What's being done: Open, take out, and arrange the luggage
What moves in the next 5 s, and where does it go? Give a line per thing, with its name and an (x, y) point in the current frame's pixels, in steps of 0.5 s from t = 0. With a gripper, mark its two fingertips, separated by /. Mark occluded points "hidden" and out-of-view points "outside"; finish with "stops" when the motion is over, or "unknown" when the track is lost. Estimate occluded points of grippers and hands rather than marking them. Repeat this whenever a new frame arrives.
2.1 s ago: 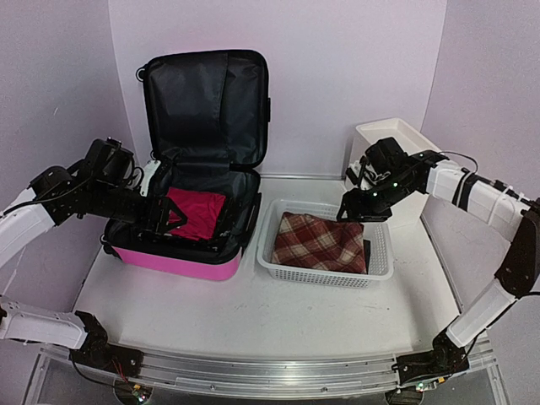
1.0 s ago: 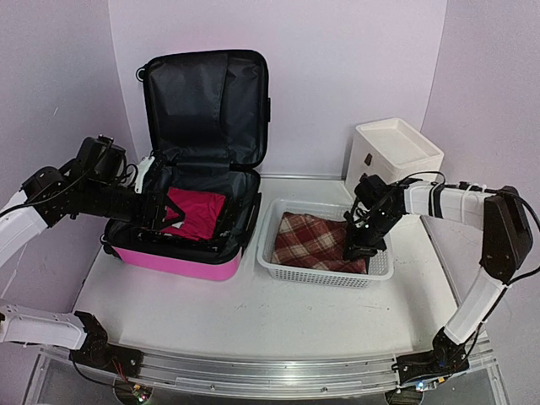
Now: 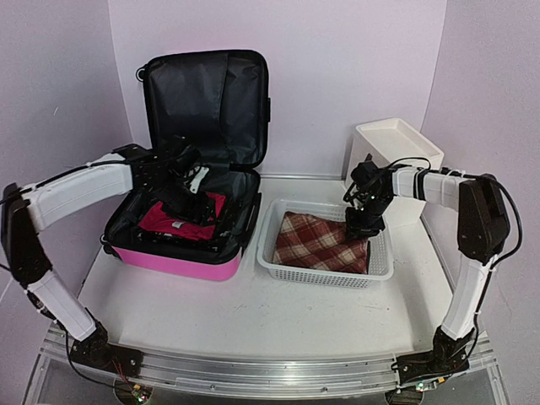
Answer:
red folded shirt: (186, 214) (186, 214) (184, 214) (183, 214) (179, 212) (177, 213) (177, 216) (176, 220) (179, 223) (201, 224) (257, 220)
robot's left gripper: (193, 217)/(215, 223) (195, 220)/(213, 233) (189, 223)/(207, 236) (195, 229)/(203, 233) (187, 224)/(190, 226) (184, 215)/(187, 215) (187, 219)/(190, 220) (191, 227)/(194, 228) (168, 208)/(185, 213) (143, 205)/(162, 209) (146, 212)/(164, 214)
robot's right gripper: (348, 237)/(360, 237) (339, 211)/(354, 213) (316, 217)/(331, 218) (277, 200)/(292, 206) (236, 186)/(247, 197) (208, 193)/(222, 212) (195, 209)/(205, 231) (189, 213)/(192, 225) (193, 228)/(193, 230) (205, 214)/(206, 216) (281, 207)/(283, 209)

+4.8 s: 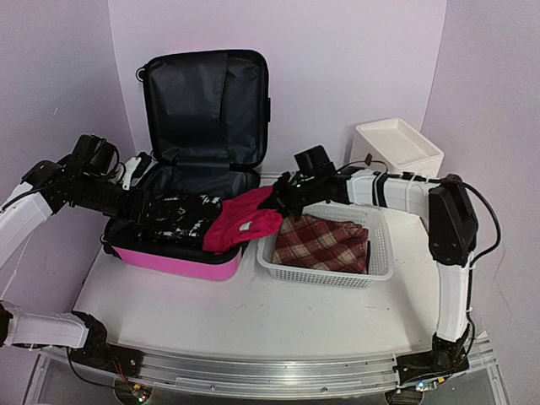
red folded shirt: (243, 219) (288, 220) (313, 241) (322, 243) stops
robot's left gripper: (145, 211)/(163, 214) (151, 214)/(168, 216) (153, 215)/(169, 215) (154, 213)/(170, 214) (160, 219)/(176, 220) (169, 226)/(186, 227) (177, 230)/(197, 235) (204, 224)/(227, 235) (204, 225)/(225, 238) (215, 232)/(220, 235) (203, 209)/(205, 210)
robot's right gripper: (260, 208)/(261, 209) (311, 215)/(312, 216) (335, 242)/(336, 243) (351, 251)/(368, 258) (361, 238)/(369, 242) (352, 264)/(358, 267) (351, 228)/(371, 237) (360, 226)/(383, 236) (360, 226)/(382, 237) (340, 232)/(364, 239) (280, 205)/(304, 220)

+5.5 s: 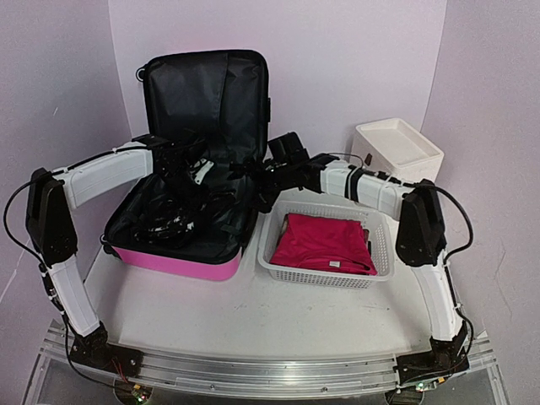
black and white patterned garment: (179, 218) (173, 218) (170, 220) (173, 221) (212, 215) (266, 206) (297, 215) (315, 229) (321, 232) (326, 238) (326, 238)
robot's left gripper: (198, 207)/(199, 208) (196, 210)/(198, 211) (196, 217)/(197, 218) (164, 200)/(185, 207) (129, 196)/(152, 200) (142, 203)/(164, 206) (151, 206)/(171, 208) (152, 206)/(172, 208) (153, 207)/(173, 209) (153, 207)/(174, 209) (141, 198)/(166, 200)
robot's right gripper: (229, 179)/(247, 205) (200, 197)/(217, 225) (197, 210)/(206, 227) (198, 214)/(200, 217) (226, 197)/(229, 200) (301, 176)/(303, 179) (331, 199)/(333, 202) (346, 216)/(348, 218) (356, 224)/(359, 227) (360, 238)/(369, 243) (367, 234)/(386, 236)

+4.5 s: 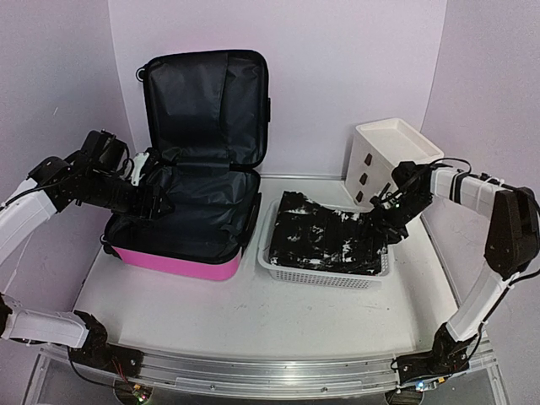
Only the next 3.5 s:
robot's left gripper: (153, 207)/(174, 209) (141, 196)/(166, 198) (161, 189)/(188, 190) (131, 185)/(162, 186) (142, 187)/(169, 196) (139, 188)/(168, 198) (128, 124)/(163, 122) (97, 96)/(134, 89)
robot's right gripper: (362, 238)/(372, 244) (362, 234)/(380, 237) (359, 267)/(363, 267) (309, 195)/(324, 198) (302, 208)/(309, 209) (299, 214)/(311, 217) (398, 135)/(431, 146) (449, 128)/(487, 132)

